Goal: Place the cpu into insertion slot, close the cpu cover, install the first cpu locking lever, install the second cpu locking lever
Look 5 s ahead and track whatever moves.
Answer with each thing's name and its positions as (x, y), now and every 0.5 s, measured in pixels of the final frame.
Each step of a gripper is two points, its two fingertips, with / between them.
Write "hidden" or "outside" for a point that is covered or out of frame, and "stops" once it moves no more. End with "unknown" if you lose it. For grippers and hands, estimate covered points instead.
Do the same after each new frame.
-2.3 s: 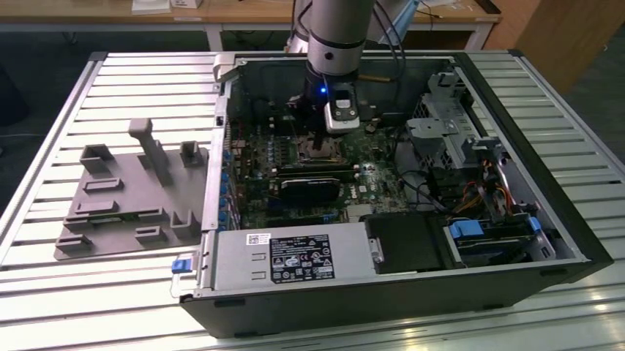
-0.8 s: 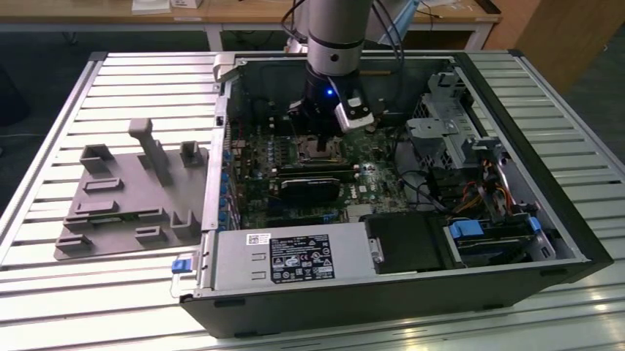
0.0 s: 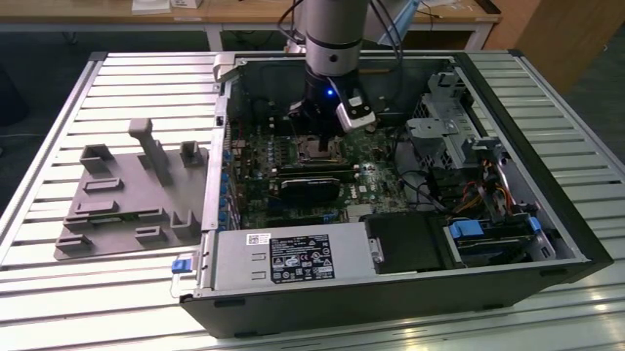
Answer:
gripper: (323, 151)/(323, 151) (321, 151)/(321, 151) (318, 151)/(317, 151) (316, 152)/(316, 152) (316, 152)/(316, 152) (314, 152)/(314, 152) (314, 152)/(314, 152) (310, 152)/(310, 152) (308, 152)/(308, 152) stops

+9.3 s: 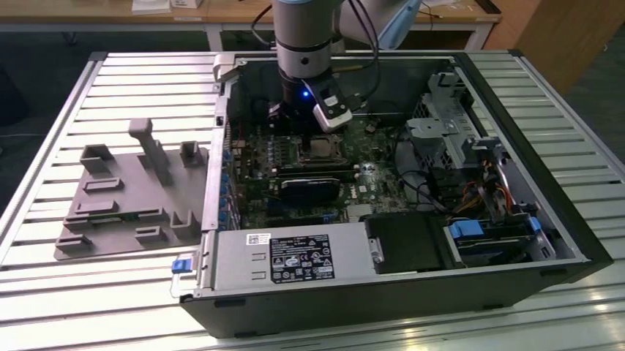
gripper: (307, 149)/(307, 149) (308, 149)/(308, 149) (314, 148)/(314, 148) (318, 148)/(318, 148) (318, 148)/(318, 148) (319, 144)/(318, 144) (319, 140)/(319, 140) (319, 136)/(319, 136) stops

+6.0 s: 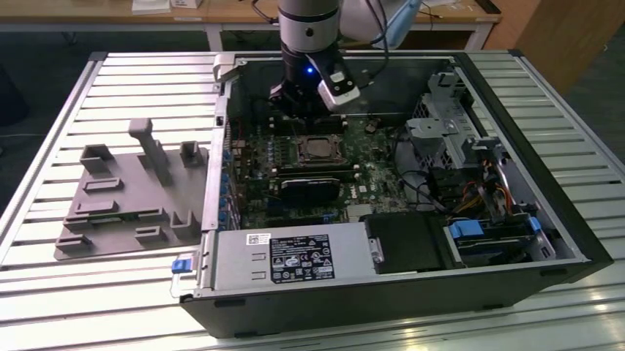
gripper: (310, 135)/(309, 135) (303, 135)/(303, 135) (296, 136)/(296, 136) (290, 136)/(290, 136) (287, 135)/(287, 135) (285, 133)/(285, 133) (284, 129)/(284, 129) (283, 126)/(283, 126) (283, 122)/(283, 122) stops

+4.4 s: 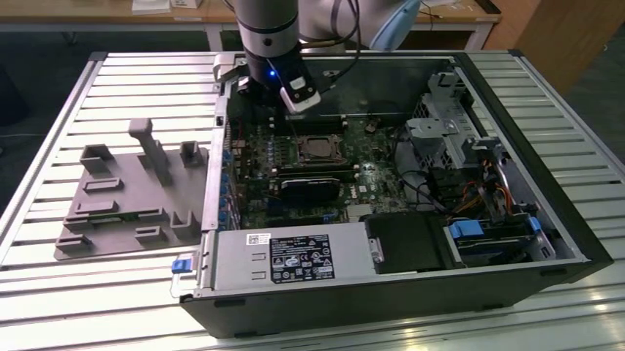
metal cpu locking lever: (292, 126) (293, 125) (296, 125) (301, 127) (306, 128) (311, 129) stops
gripper: (283, 120)/(282, 120) (283, 119)/(283, 119) (288, 119)/(288, 119) (295, 119)/(295, 119) (302, 118)/(302, 118) (304, 118)/(303, 118) (304, 118)/(304, 118) (305, 119)/(305, 119) (308, 120)/(307, 120) (310, 122)/(310, 122) (312, 124)/(312, 124)

